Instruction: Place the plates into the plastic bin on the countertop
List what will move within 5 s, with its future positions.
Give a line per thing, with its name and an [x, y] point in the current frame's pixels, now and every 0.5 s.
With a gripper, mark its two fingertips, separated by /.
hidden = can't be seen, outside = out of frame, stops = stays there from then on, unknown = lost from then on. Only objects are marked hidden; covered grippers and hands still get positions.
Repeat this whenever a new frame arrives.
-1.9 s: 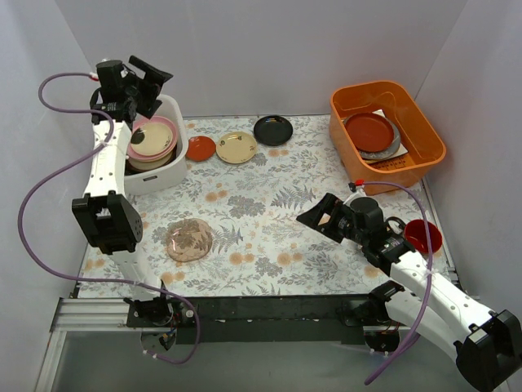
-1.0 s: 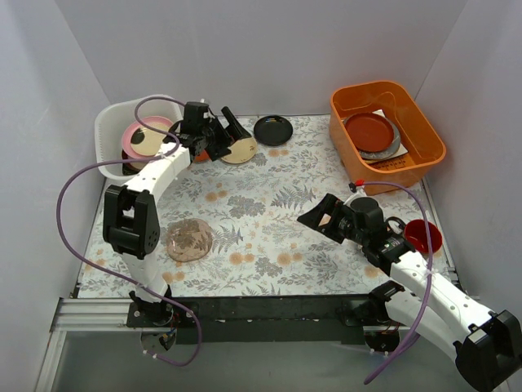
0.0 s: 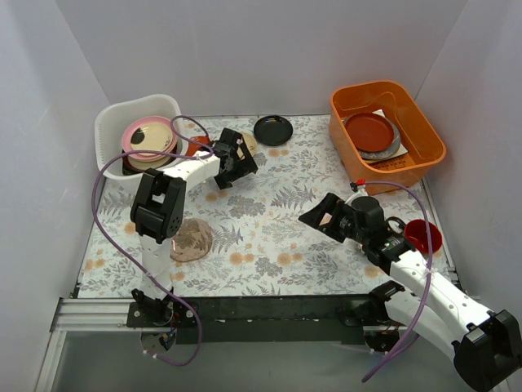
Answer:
cream floral plate: [237, 147] [237, 147] [237, 147] [237, 147] [238, 147] [237, 147] [240, 145] [249, 143] [261, 149] [266, 156] [266, 161]
robot's left gripper: [231, 185]/[253, 172] [238, 186]/[254, 165] [246, 181]/[255, 166] [254, 172]/[262, 159] [247, 169]/[254, 156] [242, 166]/[246, 159] [241, 164]/[244, 158] [243, 165]/[244, 162] [249, 169]/[250, 167] [252, 179]/[253, 176] [251, 180]/[254, 173]
robot's right gripper: [300, 217]/[318, 227] [301, 217]/[319, 226] [303, 218]/[321, 227] [306, 217]/[324, 226] [309, 218]/[327, 227] [310, 219]/[327, 228] [311, 222]/[328, 231] stops

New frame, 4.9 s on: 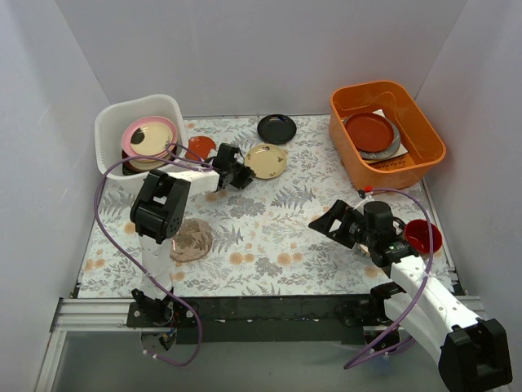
cream floral plate: [266, 161] [268, 161] [268, 158] [266, 151] [264, 145] [223, 108] [187, 118] [153, 131] [149, 140] [150, 139] [149, 136]
robot's left gripper: [251, 180]/[253, 175] [253, 176]/[257, 168] [256, 172]/[256, 171] [250, 177]/[251, 175] [250, 164]/[251, 162] [211, 126]/[212, 125] [150, 131]/[151, 129] [141, 147]/[141, 145] [144, 161]/[144, 159] [142, 157]/[142, 155] [141, 151]/[141, 149]

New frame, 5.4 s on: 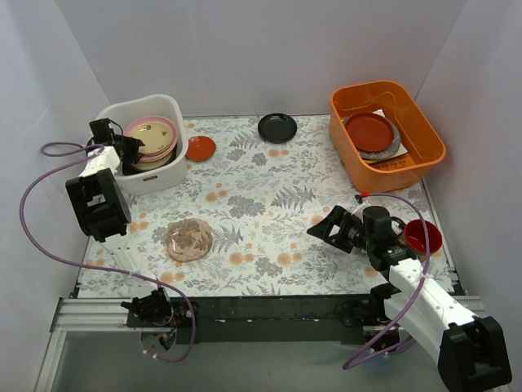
cream floral plate: [151, 137] [154, 130] [155, 126] [153, 135] stops
robot's left gripper: [142, 154]/[144, 146] [140, 142]/[144, 127] [148, 121]/[153, 102] [156, 128]/[163, 110] [186, 96]/[198, 77] [245, 99]/[274, 100] [250, 132]/[278, 140] [259, 151]/[283, 149] [257, 149]/[275, 136] [267, 155]/[280, 139] [268, 152]/[275, 139]

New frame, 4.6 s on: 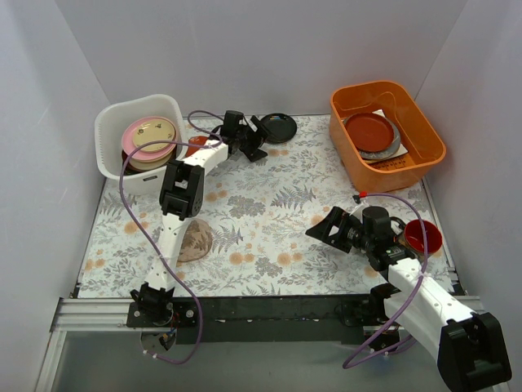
black plate: [277, 128] [277, 128] [277, 128] [277, 128] [277, 128] [277, 128] [277, 126] [279, 110] [252, 87] [200, 92] [153, 118]
robot's left gripper: [267, 154]/[278, 139] [268, 151]/[274, 139] [266, 145]/[271, 136] [266, 142]/[269, 134] [265, 141]/[266, 138] [265, 142]/[265, 141] [264, 146]/[265, 145] [263, 128]/[264, 127] [240, 102]/[241, 101] [179, 101]/[180, 99] [143, 135]/[144, 133]

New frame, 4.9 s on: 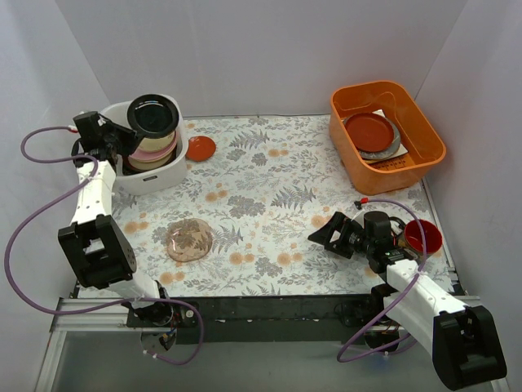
black plate: [153, 116] [151, 131] [152, 140] [153, 134] [153, 133] [154, 134] [154, 138] stops
robot's left gripper: [143, 135]/[144, 133] [141, 147]/[142, 145] [145, 154]/[145, 152] [146, 150]/[146, 148] [146, 149]/[147, 144] [147, 152]/[151, 136] [136, 123]/[144, 102] [152, 143]/[166, 125] [156, 176]/[172, 161] [157, 191]/[175, 177] [158, 193]/[176, 179]
robot's right gripper: [309, 236]/[324, 245] [309, 237]/[324, 245] [309, 236]/[324, 245] [309, 236]/[324, 245] [309, 236]/[324, 245] [309, 236]/[325, 245] [305, 222]/[321, 228] [279, 228]/[296, 231] [236, 234]/[254, 233] [212, 231]/[228, 231] [201, 234]/[213, 235]

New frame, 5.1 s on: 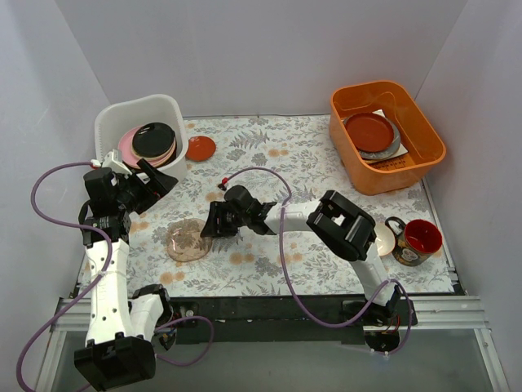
translucent pink glass plate: [189, 239] [185, 242] [205, 233] [214, 208] [211, 202] [207, 201] [203, 191] [193, 157] [176, 124] [157, 120] [150, 125]
robot's left gripper: [158, 194]/[176, 179] [159, 193]/[177, 179] [162, 193]/[179, 179] [174, 204]/[188, 192] [187, 207]/[196, 200] [197, 207]/[198, 206] [195, 206]/[196, 205] [181, 163]/[183, 161] [167, 130]/[168, 128] [151, 133]/[152, 130] [150, 143]/[150, 140]
robot's right gripper: [201, 235]/[211, 235] [205, 238]/[205, 238] [224, 229]/[225, 229] [234, 203]/[235, 203] [232, 199]/[232, 199] [227, 199]/[229, 199] [225, 202]/[242, 204] [238, 204]/[255, 207] [241, 204]/[257, 208] [241, 206]/[257, 211] [241, 209]/[256, 213]

